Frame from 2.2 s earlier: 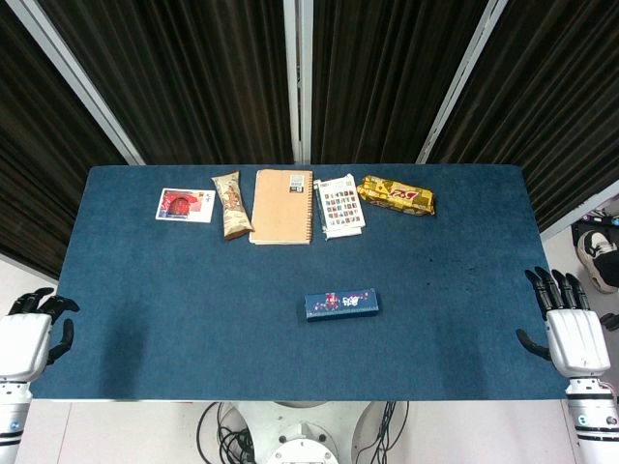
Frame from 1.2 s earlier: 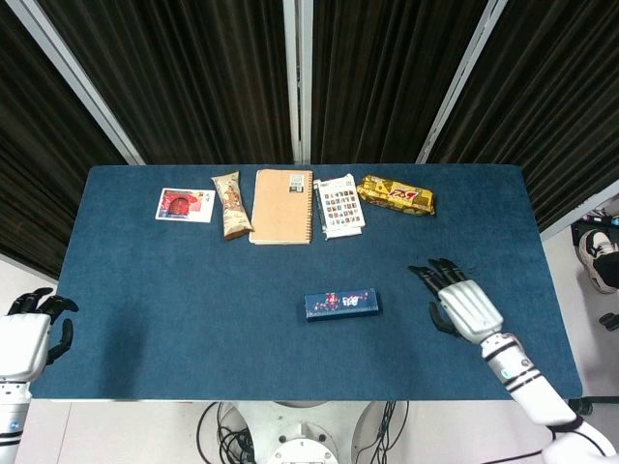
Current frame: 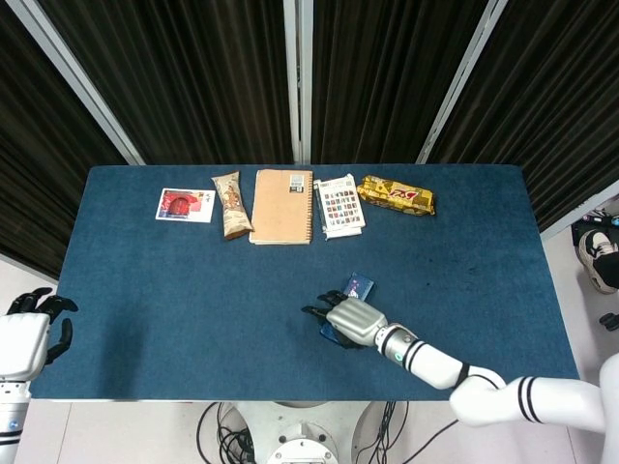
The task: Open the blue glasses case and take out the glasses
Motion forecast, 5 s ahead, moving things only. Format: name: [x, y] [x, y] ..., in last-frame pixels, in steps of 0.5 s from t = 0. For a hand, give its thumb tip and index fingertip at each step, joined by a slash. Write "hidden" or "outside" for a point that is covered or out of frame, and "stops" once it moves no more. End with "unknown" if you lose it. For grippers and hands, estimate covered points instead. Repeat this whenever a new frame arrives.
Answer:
blue glasses case: [347, 308] [373, 300] [378, 298] [376, 300] [375, 301] [375, 300] [372, 298] [368, 294] [364, 285] [362, 281] [360, 271]
thin-framed glasses: hidden hidden hidden hidden hidden hidden hidden [371, 299] [371, 299] [364, 294] [352, 280]
right robot hand: [333, 330]/[302, 309] [384, 312]/[358, 286] [380, 304]/[357, 270] [375, 308]/[352, 270] [385, 311]/[361, 271] [385, 308]/[364, 276] [379, 298]/[360, 275] [372, 286]/[349, 258] [381, 299]/[351, 256] [362, 311]/[337, 259] [327, 278]/[308, 228]

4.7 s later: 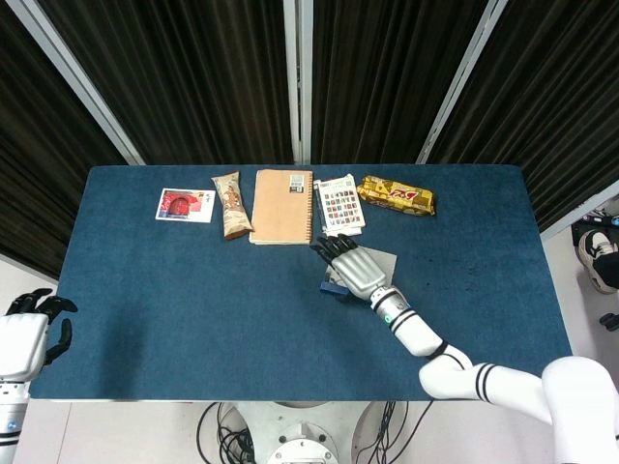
blue glasses case: [359, 274] [361, 270] [361, 270] [362, 271] [343, 295] [344, 296] [346, 301] [347, 312] [347, 314] [347, 313] [350, 304]
thin-framed glasses: [354, 286] [350, 276] [350, 276] [351, 277] [332, 286] [332, 287] [333, 290] [337, 297] [339, 299] [339, 298] [339, 291]
right robot hand: [336, 297]/[310, 246] [322, 265]/[306, 216] [372, 292]/[349, 262] [373, 304]/[349, 278] [323, 312]/[295, 286] [316, 292]/[289, 260] [341, 278]/[317, 252] [352, 295]/[327, 258] [343, 295]/[325, 272] [340, 291]/[330, 281] [340, 282]/[330, 274]

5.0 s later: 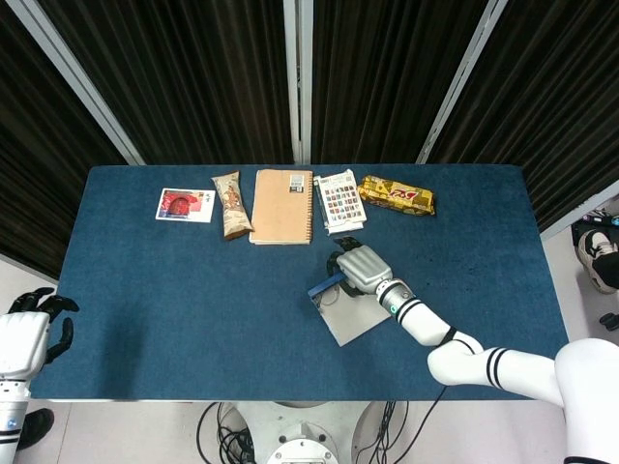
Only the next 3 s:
blue glasses case: [350, 304] [336, 281] stops
thin-framed glasses: [339, 291] [331, 275] [338, 303] [340, 311] [340, 311] [343, 313] [321, 326]
right robot hand: [340, 282]/[330, 274] [332, 265]/[321, 251] [331, 263]/[320, 240] [339, 293]/[322, 264] [343, 310]/[331, 290] [342, 310]/[336, 300] [322, 320]/[315, 313]

